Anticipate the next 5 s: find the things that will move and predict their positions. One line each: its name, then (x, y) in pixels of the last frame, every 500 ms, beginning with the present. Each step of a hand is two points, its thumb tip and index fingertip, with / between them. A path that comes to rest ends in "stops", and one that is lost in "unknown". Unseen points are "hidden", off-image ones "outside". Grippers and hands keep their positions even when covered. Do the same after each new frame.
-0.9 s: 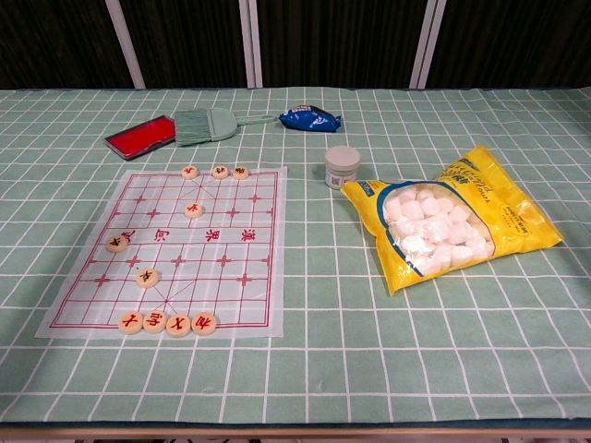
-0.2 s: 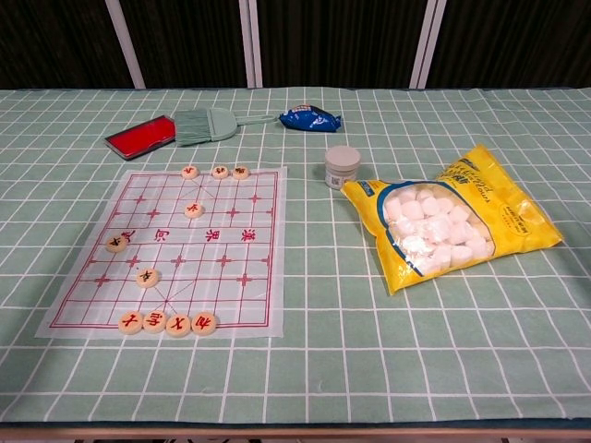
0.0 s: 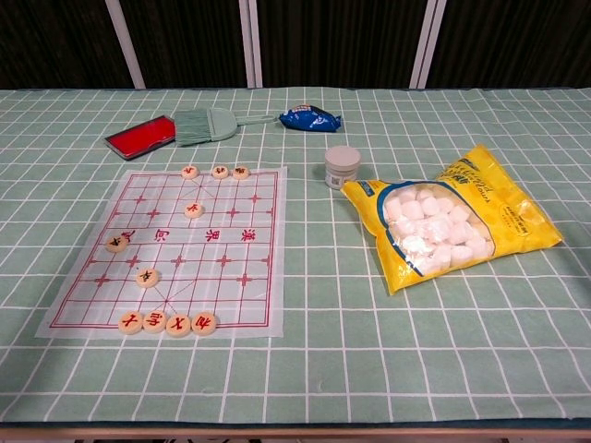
round wooden chess piece with red character: (193, 210) (193, 210) (193, 210) (193, 210) (193, 210) (193, 210) (193, 210) (193, 211) (194, 211) (198, 192) (202, 196)
robot hand with orange fingertips: outside (25, 57)/(23, 0) (117, 191)/(133, 147) (169, 206)/(182, 173) (181, 211)/(190, 186) (187, 217)/(195, 197) (189, 218)/(196, 201) (192, 219)/(199, 203) (193, 220)/(199, 205) (197, 200)/(202, 185) (201, 204)/(207, 189)

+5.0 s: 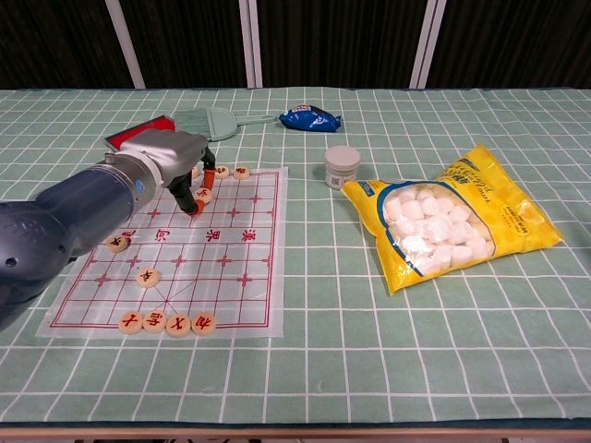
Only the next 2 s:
robot hand with orange fingertips: (201, 204)/(207, 189) (201, 205)/(206, 190) (201, 206)/(206, 191) (202, 203)/(210, 183) (205, 198)/(217, 171)

